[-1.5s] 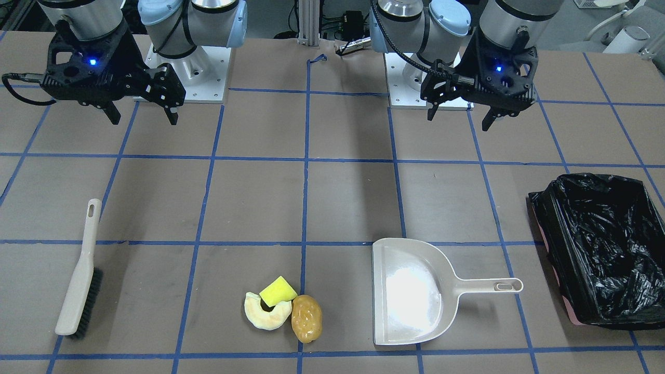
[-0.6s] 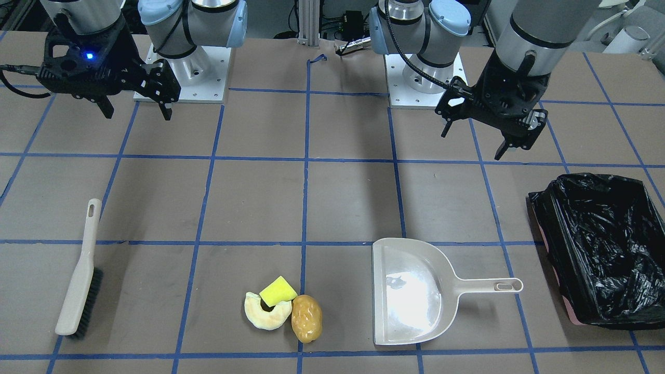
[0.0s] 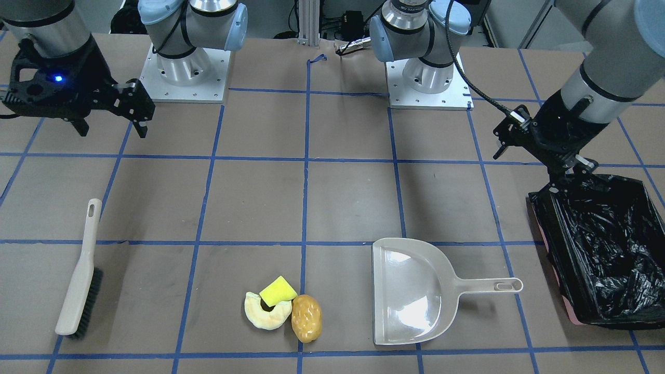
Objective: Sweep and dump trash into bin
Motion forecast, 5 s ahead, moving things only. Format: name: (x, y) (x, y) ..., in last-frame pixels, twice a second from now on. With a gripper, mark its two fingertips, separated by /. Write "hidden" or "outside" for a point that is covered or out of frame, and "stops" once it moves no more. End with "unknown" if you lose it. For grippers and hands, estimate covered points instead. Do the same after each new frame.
white hand brush: (81, 275) (81, 275) (81, 275) (81, 275) (81, 275) (81, 275) (81, 275) (81, 275) (80, 275) (80, 274) (100, 278)
robot's left gripper: (534, 193)/(495, 159) (540, 233)/(512, 192) (535, 272)/(514, 229) (518, 297)/(503, 254) (513, 298)/(499, 256) (514, 299)/(501, 257) (507, 300)/(495, 259) (505, 302)/(494, 266) (500, 294)/(495, 278) stops
robot's right gripper: (143, 134)/(89, 133) (84, 162)/(30, 164) (92, 192)/(45, 192) (104, 213)/(61, 211) (108, 217)/(66, 214) (113, 217)/(74, 215) (111, 219)/(80, 217) (109, 223)/(80, 222) (108, 223)/(84, 222) (105, 223)/(89, 222) (103, 223)/(92, 222)

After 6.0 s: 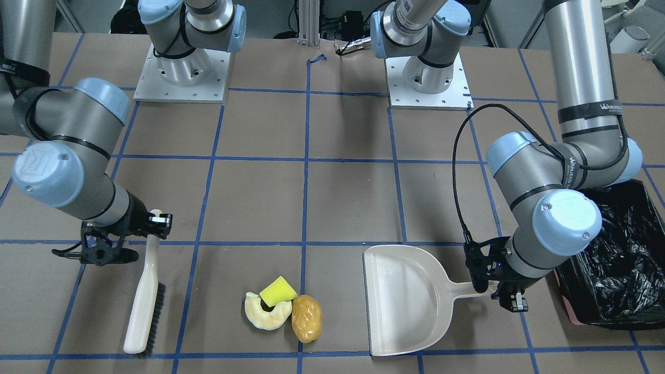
white hand brush: (146, 288) (181, 287) (215, 286) (252, 284) (287, 282) (319, 282) (351, 280) (378, 272) (395, 267) (378, 271) (361, 274)
yellow sponge: (277, 291) (277, 291) (277, 291) (296, 292) (322, 291) (349, 291) (375, 288) (400, 280) (418, 274) (415, 275) (411, 276)
pale curved pastry: (266, 314) (266, 314) (266, 314) (279, 322) (304, 327) (333, 330) (361, 332) (384, 328) (401, 324) (402, 322) (402, 319)
brown potato: (306, 318) (306, 318) (306, 318) (317, 323) (339, 327) (365, 329) (390, 329) (410, 318) (426, 310) stops
robot's right gripper: (162, 235)/(151, 235) (210, 233)/(199, 232) (246, 232)/(235, 231) (274, 231)/(264, 230) (308, 237)/(297, 235) (345, 239)/(334, 237) (375, 230)/(364, 227) (399, 225)/(389, 223) (417, 215)/(406, 213) (402, 216)/(391, 214) (373, 217)/(362, 215)

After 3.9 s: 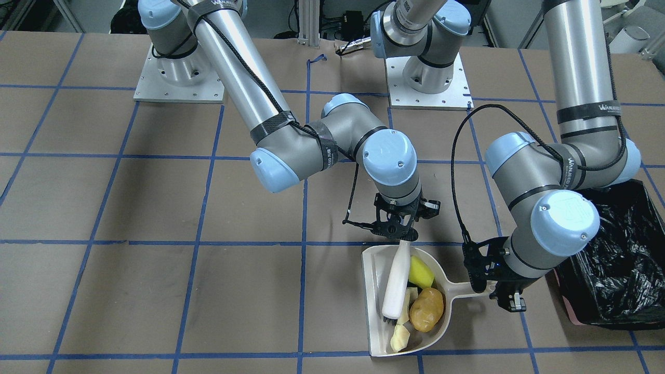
white hand brush: (399, 266) (382, 270) (365, 273) (310, 275) (218, 275) (126, 274) (75, 275) stops
white dustpan: (418, 298) (418, 298) (418, 298) (449, 290) (511, 274) (573, 257) (616, 242) (635, 229) (655, 216) (661, 213) (661, 215)
yellow sponge: (419, 273) (415, 274) (412, 276) (441, 268) (501, 250) (561, 233) (605, 219) (630, 210) (655, 201) (660, 203) (655, 209)
pale curved pastry: (401, 325) (401, 322) (402, 319) (437, 309) (506, 292) (576, 275) (617, 258) (623, 240) (630, 223) hidden hidden
brown potato: (426, 310) (426, 312) (427, 314) (462, 306) (531, 288) (601, 270) (643, 256) (652, 246) (661, 236) (648, 231) (625, 228)
robot's left gripper: (492, 296)/(488, 281) (492, 295)/(488, 281) (491, 295)/(487, 281) (494, 299)/(489, 283) (538, 294)/(530, 278) (643, 259)/(632, 244) outside outside outside outside outside
robot's right gripper: (415, 216)/(405, 215) (408, 214)/(397, 213) (385, 219)/(374, 217) (300, 217)/(288, 215) (176, 222)/(163, 220) (106, 220)/(94, 219) (97, 221)/(85, 220) (100, 225)/(88, 225) (96, 226)/(84, 226) stops

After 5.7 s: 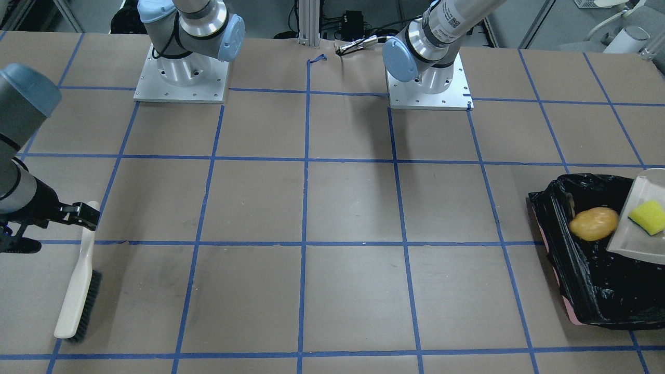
white dustpan: (661, 217) (663, 224) (664, 231) (663, 238) (662, 244) (661, 246) (659, 235) (659, 231) (661, 231) (661, 229) (661, 224)
yellow sponge: (648, 217) (654, 220) (658, 222) (660, 224) (661, 227) (660, 226) (655, 219) (654, 215) (656, 213) (658, 211) (645, 212)
brown potato: (593, 223) (606, 222) (615, 222) stops
robot's right gripper: (91, 222)/(46, 219) (100, 181)/(49, 179) (144, 158)/(88, 161) (162, 148)/(106, 150) (164, 142)/(108, 145) stops

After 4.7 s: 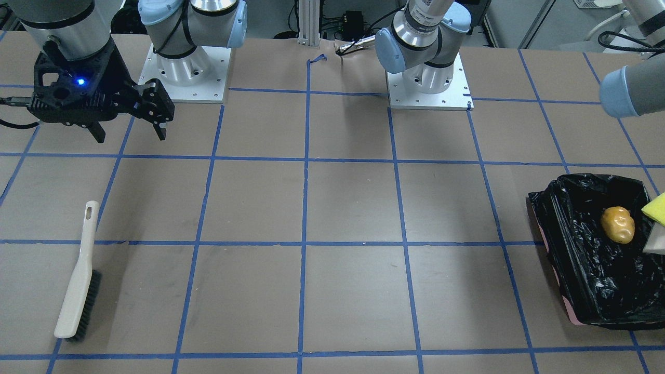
white dustpan: (662, 229) (661, 220) (659, 212) (646, 208) (622, 208) (571, 220) (477, 241) (455, 259) (442, 276) (430, 292) (430, 292)
yellow sponge: (659, 210) (635, 214) (611, 218) hidden hidden hidden hidden hidden hidden hidden hidden
robot's left gripper: outside outside outside outside outside outside (586, 248)/(580, 231) (530, 262)/(524, 246) (516, 284)/(511, 268) (508, 296)/(505, 281) (508, 300)/(505, 284)

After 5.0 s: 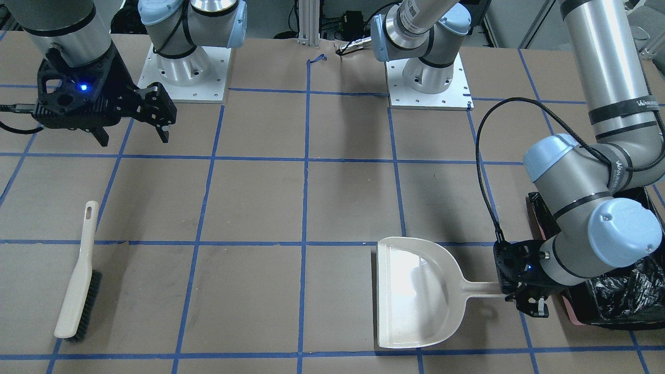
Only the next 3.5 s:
robot's left gripper: (508, 300)/(505, 284) (508, 302)/(506, 287) (511, 306)/(507, 283) (521, 295)/(510, 260) (498, 254)/(476, 218) (488, 197)/(446, 165) (488, 153)/(437, 140) (492, 129)/(440, 123)

